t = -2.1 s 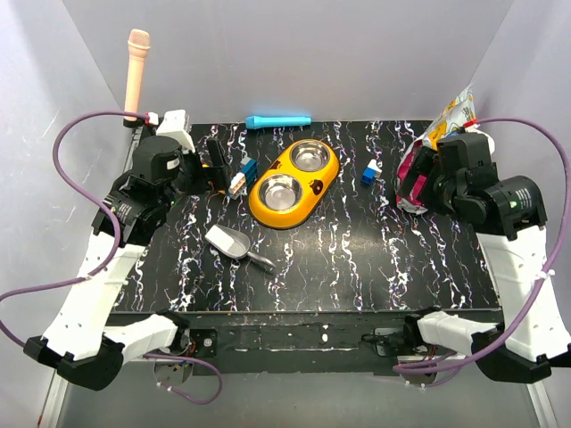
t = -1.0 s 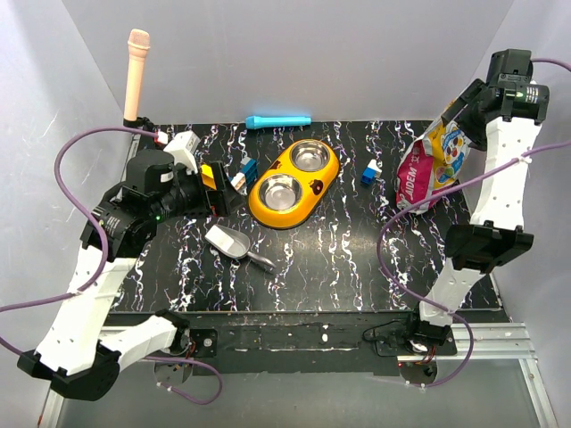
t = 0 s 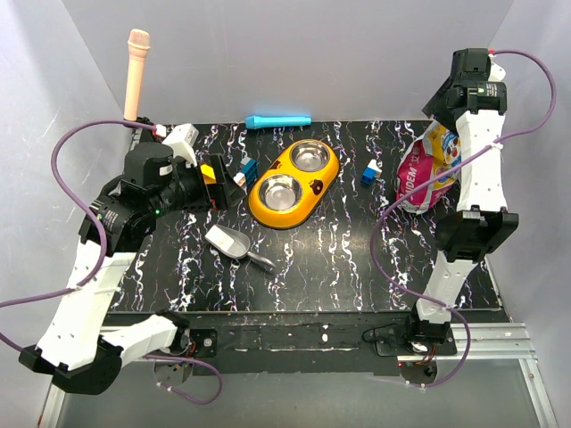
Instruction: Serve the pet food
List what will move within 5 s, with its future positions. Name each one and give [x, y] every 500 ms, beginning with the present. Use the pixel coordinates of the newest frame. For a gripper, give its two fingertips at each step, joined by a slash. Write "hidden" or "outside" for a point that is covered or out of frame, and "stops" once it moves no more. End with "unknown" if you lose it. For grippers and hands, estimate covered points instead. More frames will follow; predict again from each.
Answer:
colorful pet food bag: [434, 160] [434, 160] [429, 174] [404, 219] [380, 236] [369, 240] [363, 242] [359, 243] stops
robot's left gripper: [212, 195]/[245, 192] [212, 196]/[245, 193] [217, 196]/[251, 192] [233, 195]/[262, 187] [283, 204]/[304, 185] [327, 210]/[348, 198] [348, 209]/[370, 199] [357, 209]/[372, 203] [351, 209]/[374, 202] [354, 207]/[367, 203] [347, 210]/[366, 206]
robot's right gripper: [434, 117]/[453, 131] [441, 133]/[441, 133] [441, 153]/[441, 153] [411, 210]/[411, 210] [367, 231]/[367, 231] [345, 230]/[345, 230] [352, 239]/[352, 239] [376, 207]/[388, 211] [376, 194]/[387, 201] [370, 182]/[379, 188] [361, 193]/[366, 196]

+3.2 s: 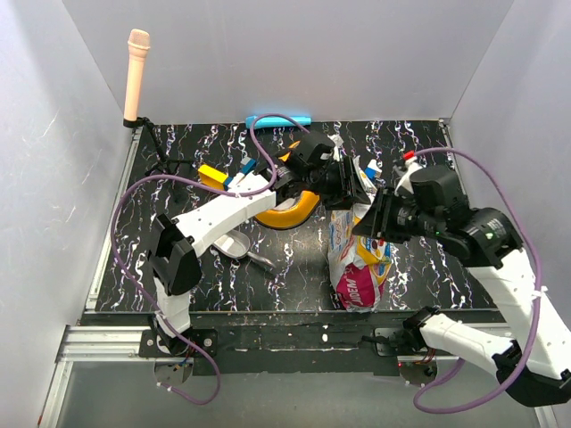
robot's left gripper: [356, 208]/[370, 203] [356, 208]/[373, 202] [351, 209]/[371, 203] [353, 209]/[369, 204] [332, 209]/[357, 206] [326, 184]/[340, 181] [327, 209]/[343, 205] [324, 210]/[349, 204] [333, 208]/[357, 201] [341, 202]/[365, 195] [351, 202]/[353, 201]
robot's right gripper: [354, 228]/[365, 230] [368, 210]/[379, 215] [375, 192]/[386, 199] [363, 185]/[372, 190] [355, 195]/[361, 199] [355, 193]/[363, 198] [349, 204]/[350, 204] [351, 205]/[351, 205] [358, 211]/[358, 211] [356, 209]/[356, 209] [355, 225]/[355, 225]

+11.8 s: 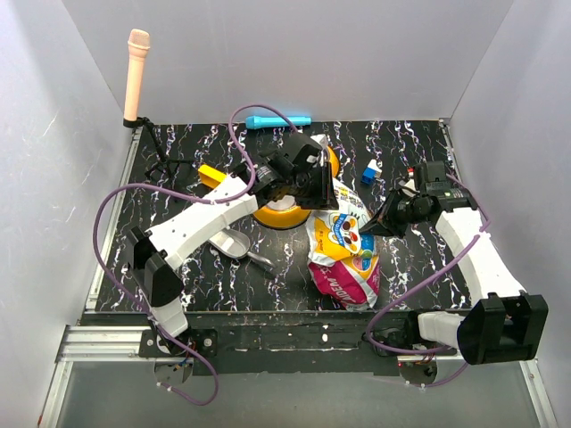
robot's left gripper: [329, 207]/[337, 207] [265, 196]/[300, 188] [301, 224]/[323, 217] [345, 223]/[356, 221] [342, 226]/[356, 224] [320, 212]/[348, 197] [336, 204]/[345, 198] [356, 194]/[358, 194] [363, 192]/[364, 192] [359, 183]/[371, 174] [347, 187]/[359, 180]
robot's right gripper: [362, 231]/[362, 231] [358, 233]/[358, 233] [361, 235]/[361, 235] [362, 208]/[378, 218] [353, 216]/[353, 216] [354, 226]/[354, 226] [347, 233]/[347, 233] [352, 221]/[359, 223] [358, 213]/[363, 215] [354, 220]/[354, 220] [354, 218]/[354, 218]

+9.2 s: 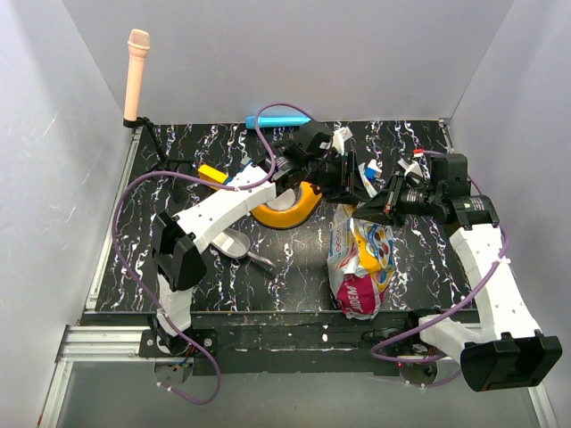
colorful pet food bag: [360, 251] [347, 249] [334, 247] [336, 248] [338, 249] [340, 251] [343, 252] [345, 253] [347, 254] [349, 255] [352, 257]
robot's left gripper: [360, 204]/[370, 201] [341, 205]/[350, 205] [294, 225]/[319, 212] [342, 216]/[343, 215] [340, 202]/[342, 202] [353, 205]/[355, 205] [351, 207]/[352, 207] [348, 201]/[350, 200] [371, 217]/[376, 216] [369, 223]/[371, 223] [359, 218]/[360, 218]
robot's right gripper: [354, 213]/[354, 213] [356, 212]/[356, 212] [357, 217]/[357, 217] [365, 236]/[370, 239] [342, 235]/[347, 237] [386, 247]/[393, 250] [375, 252]/[380, 253] [361, 236]/[365, 237] [374, 223]/[382, 228] [378, 225]/[387, 233] [353, 217]/[354, 219]

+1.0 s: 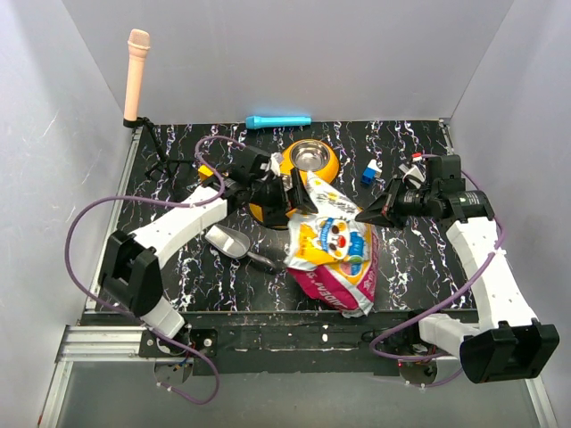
colorful pet food bag: [334, 247] [336, 248] [338, 249] [340, 251] [343, 252] [345, 253] [347, 254] [349, 255] [352, 257] stops
robot's left gripper: [294, 224]/[319, 212] [342, 216]/[343, 215] [340, 202]/[342, 202] [353, 205]/[355, 205] [351, 207]/[352, 207] [348, 201]/[350, 200] [371, 217]/[376, 216] [369, 223]/[371, 223] [358, 218]/[360, 218] [357, 220]/[358, 220] [365, 238]/[370, 240]
robot's right gripper: [357, 217]/[357, 217] [365, 236]/[370, 239] [342, 235]/[347, 237] [386, 247]/[393, 250] [375, 252]/[380, 253] [361, 236]/[365, 237] [374, 223]/[382, 228] [378, 225]/[387, 233] [353, 217]/[354, 218] [359, 206]/[368, 214] [373, 210]/[374, 211]

